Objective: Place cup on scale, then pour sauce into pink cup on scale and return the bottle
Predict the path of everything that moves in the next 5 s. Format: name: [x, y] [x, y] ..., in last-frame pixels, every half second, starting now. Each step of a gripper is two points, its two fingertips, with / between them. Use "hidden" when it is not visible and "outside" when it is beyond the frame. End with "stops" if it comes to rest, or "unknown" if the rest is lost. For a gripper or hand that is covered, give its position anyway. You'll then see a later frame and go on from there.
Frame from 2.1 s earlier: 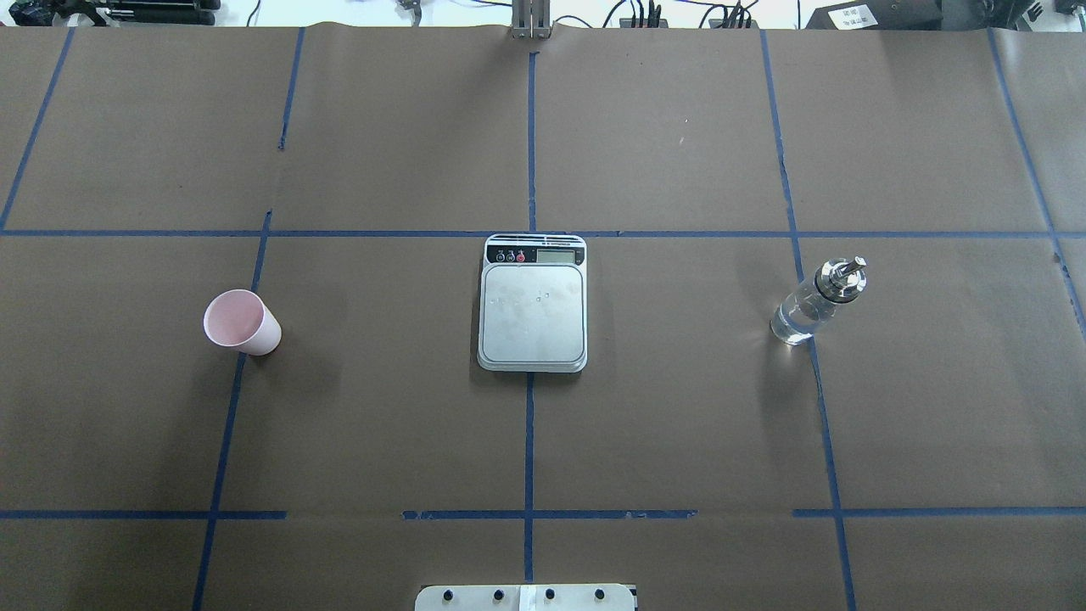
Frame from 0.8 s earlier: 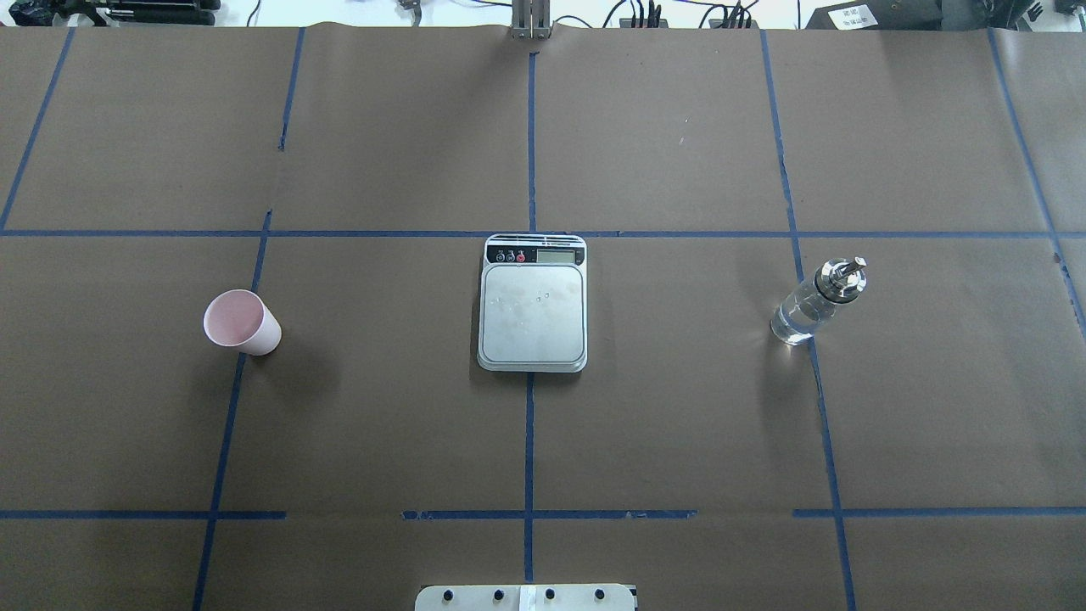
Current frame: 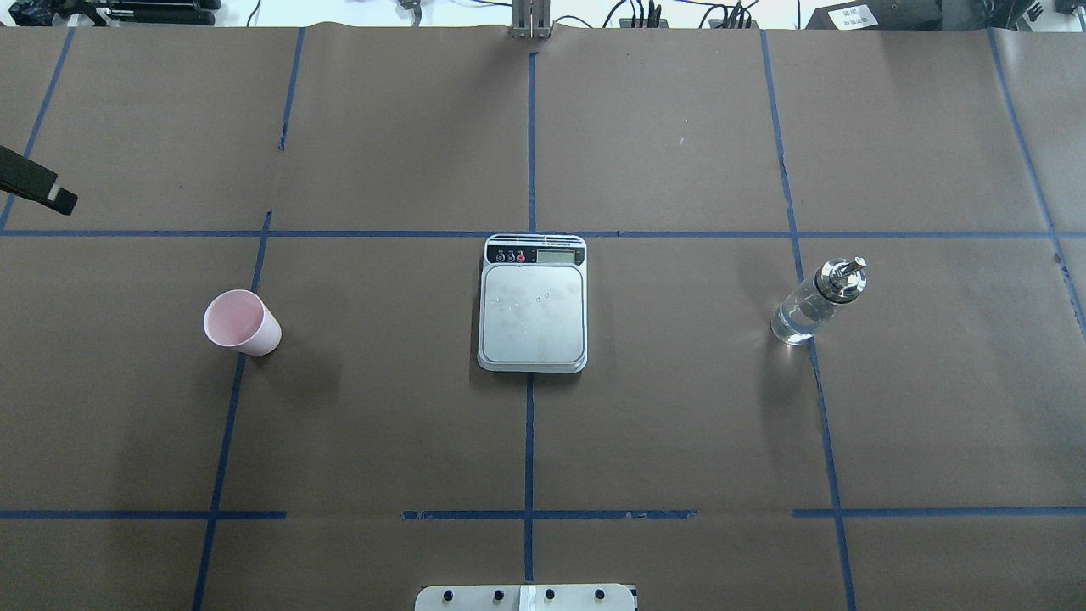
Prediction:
robot's left gripper: outside/[67, 205] [84, 232]/[159, 235] [122, 259]/[193, 259] [147, 288]/[216, 283] [162, 306]/[230, 301] [169, 317]/[236, 314] [171, 321]/[238, 318] [170, 322]/[237, 319] [184, 323]/[230, 321] [191, 324]/[229, 322] [202, 332]/[236, 331]

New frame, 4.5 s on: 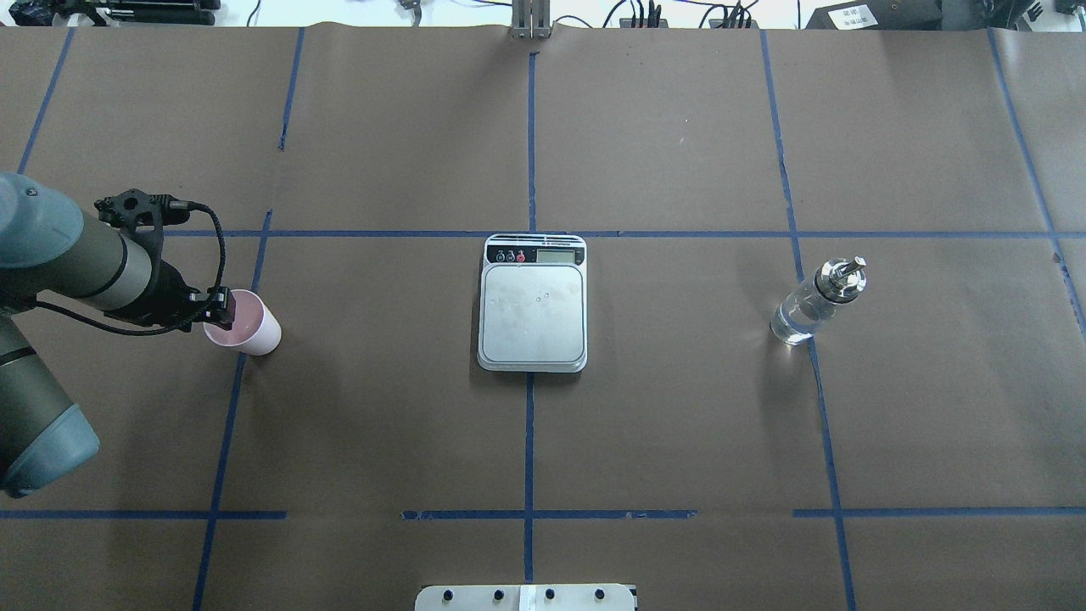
pink cup: [243, 322] [242, 321] [242, 320] [241, 319] [323, 276] [446, 231] [508, 268] [533, 284] stops
robot's left gripper: [191, 324]/[229, 322] [202, 332]/[236, 331] [217, 333]/[219, 333] [211, 325]/[214, 325] [292, 283]/[294, 282] [415, 245]/[417, 244] [481, 283]/[483, 282] [509, 295]/[511, 294] stops

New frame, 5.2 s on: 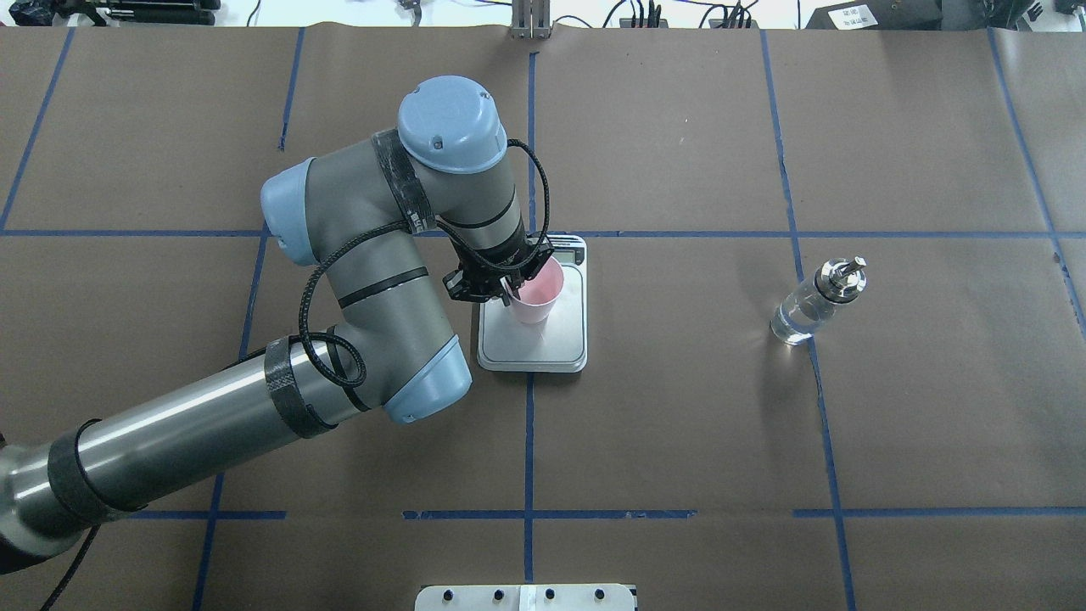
robot's left gripper: [507, 297]/[510, 296] [486, 302]/[523, 284] [471, 302]/[533, 274] [448, 296]/[519, 273] [337, 211]/[421, 205] [190, 138]/[275, 153] [108, 107]/[193, 131] outside/[36, 112] outside outside outside
robot's right gripper: outside outside outside outside outside outside outside [1059, 246]/outside [963, 281]/[1041, 294] [887, 322]/[967, 334] [846, 331]/[926, 337]

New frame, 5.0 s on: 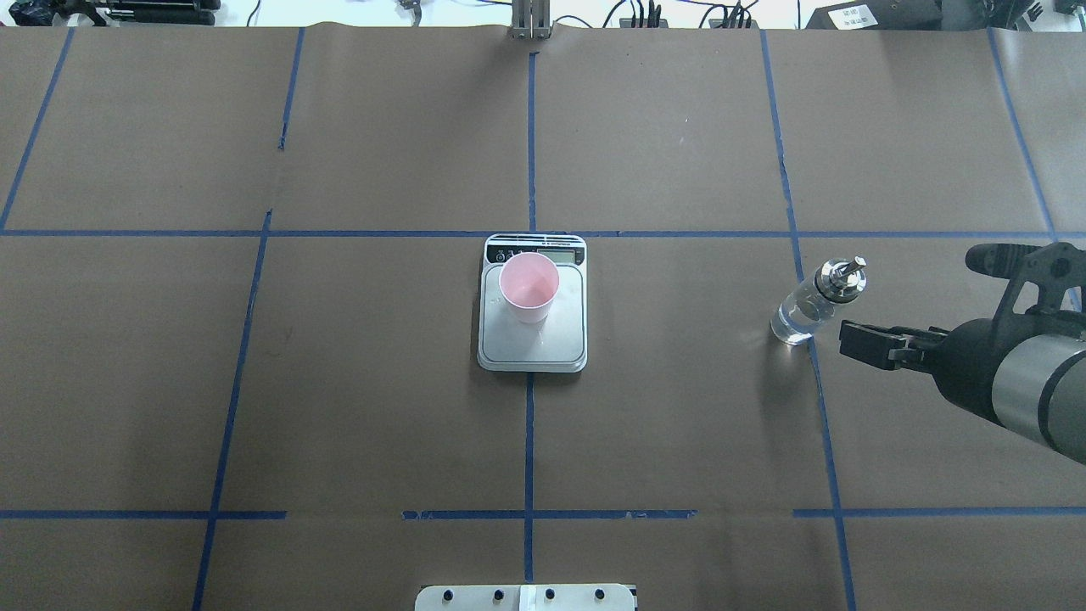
robot's right gripper: [843, 331]/[923, 336] [828, 342]/[900, 339] [833, 348]/[902, 343] [815, 345]/[882, 339] [803, 348]/[866, 342] [812, 339]/[878, 331] [795, 338]/[861, 329] [792, 337]/[858, 328] [797, 333]/[864, 323] [803, 323]/[870, 314] [788, 311]/[854, 303]

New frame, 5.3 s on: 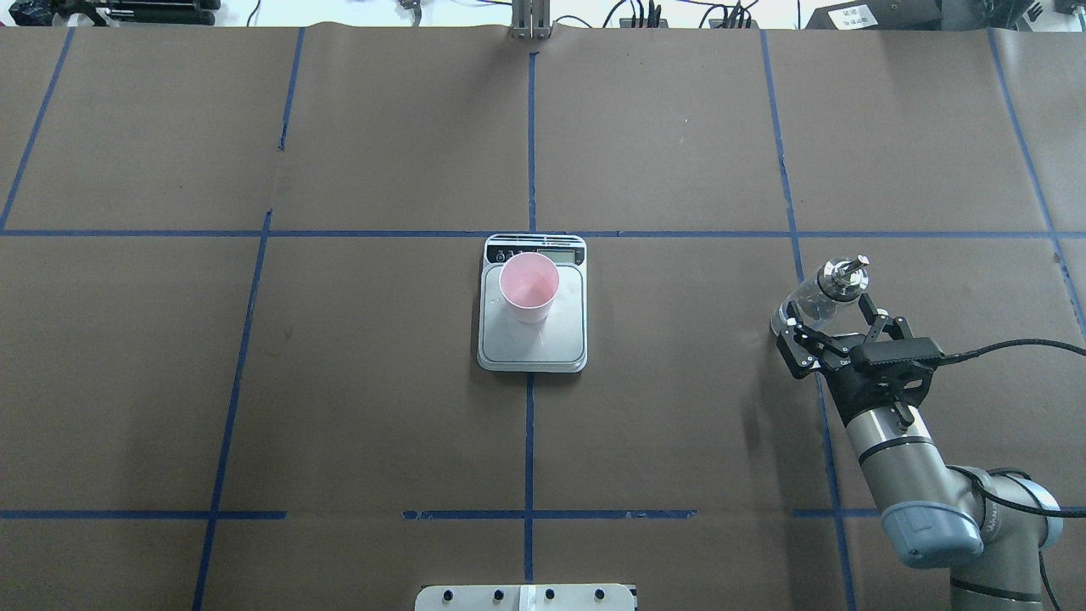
clear glass bottle with metal spout: [818, 300] [820, 298] [821, 297] [822, 295] [824, 291] [821, 283] [820, 265] [826, 239] [813, 211] [798, 191] [783, 189]
robot's right gripper: [792, 304]/[858, 296] [791, 297]/[857, 290] [780, 294]/[845, 288] [774, 289]/[839, 282] [777, 283]/[842, 277] [781, 275]/[828, 271] [776, 256]/[823, 249] [782, 234]/[832, 220] [778, 209]/[831, 185] [768, 188]/[821, 161] [754, 183]/[806, 155]

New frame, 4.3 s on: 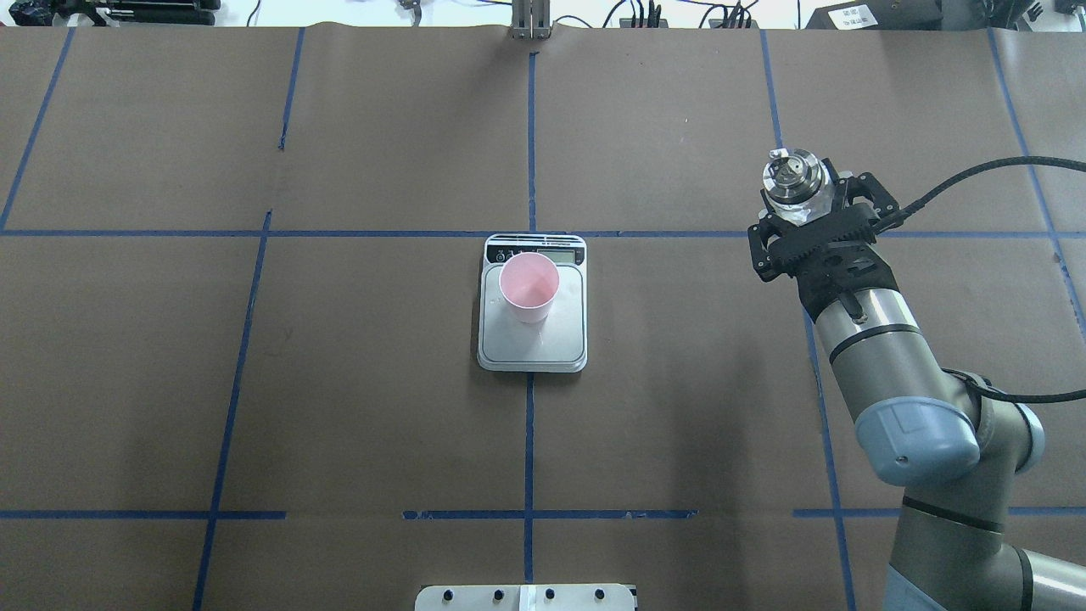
clear glass bottle with metal spout: [803, 192] [787, 190] [772, 187] [750, 196] [713, 205] [693, 217] [681, 223] [674, 229] stops
robot's right gripper: [768, 192]/[822, 166] [761, 185]/[814, 157] [749, 185]/[799, 156] [730, 187]/[774, 157] [688, 197]/[724, 168] [676, 207]/[706, 181] [666, 211]/[691, 185] [660, 216]/[682, 191] [661, 218]/[678, 192] [656, 215]/[669, 190] [657, 217]/[666, 194]

